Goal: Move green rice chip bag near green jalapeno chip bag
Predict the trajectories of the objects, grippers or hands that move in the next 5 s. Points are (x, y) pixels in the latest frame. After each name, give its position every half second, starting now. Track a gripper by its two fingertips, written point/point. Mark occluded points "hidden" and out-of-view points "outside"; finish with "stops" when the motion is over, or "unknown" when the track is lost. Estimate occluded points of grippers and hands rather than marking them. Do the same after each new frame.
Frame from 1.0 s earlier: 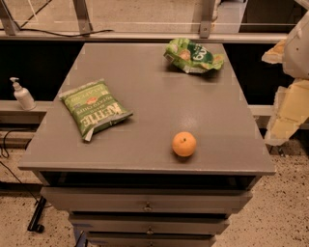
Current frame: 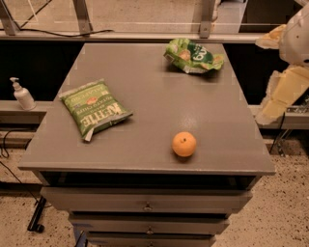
green rice chip bag: (194, 56) (194, 56) (194, 56) (194, 56) (193, 56) (193, 56) (193, 54) (190, 40) (184, 23) (161, 35) (155, 39)
robot gripper with yellow fingers: (260, 121)/(257, 43) (238, 95)/(243, 28) (219, 79)/(234, 21) (207, 74)/(224, 25) (196, 71)/(209, 38) (191, 68)/(199, 47) (193, 62)/(199, 46) (191, 48)/(198, 29) (185, 35)/(193, 13) (163, 46)/(168, 18) (158, 49)/(162, 19)

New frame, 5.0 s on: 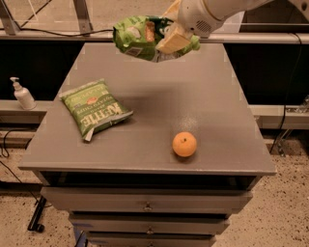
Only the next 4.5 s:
green rice chip bag: (155, 39) (149, 40) (139, 51) (132, 64) (129, 73) (127, 75) (121, 77) (120, 79) stops
robot gripper with yellow fingers: (158, 49)/(162, 19) (152, 50)/(156, 21) (142, 61)/(145, 35) (136, 72)/(138, 48) (133, 81)/(135, 57) (131, 83)/(133, 60) (124, 85)/(126, 63) (123, 98)/(127, 55) (127, 98)/(135, 38) (150, 79)/(164, 11)

